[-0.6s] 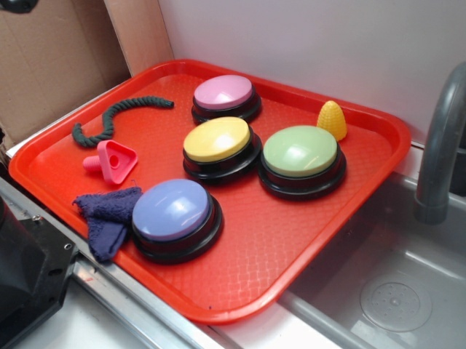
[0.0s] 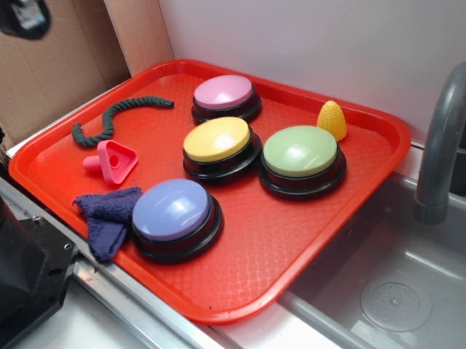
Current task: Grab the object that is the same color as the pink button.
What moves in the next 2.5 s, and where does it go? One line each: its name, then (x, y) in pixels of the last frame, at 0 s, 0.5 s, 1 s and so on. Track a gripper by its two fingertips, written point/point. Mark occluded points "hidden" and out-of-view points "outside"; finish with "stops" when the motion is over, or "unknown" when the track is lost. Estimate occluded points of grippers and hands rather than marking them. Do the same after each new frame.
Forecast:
pink triangular plastic toy: (113, 161) (113, 161) (113, 161) (115, 160) (126, 151) (133, 144)
robot's right gripper: (0, 27)/(39, 37) (37, 99)/(92, 104) (58, 153)/(115, 154) (83, 168)/(136, 165) (111, 163)/(155, 161) (126, 160)/(149, 158)

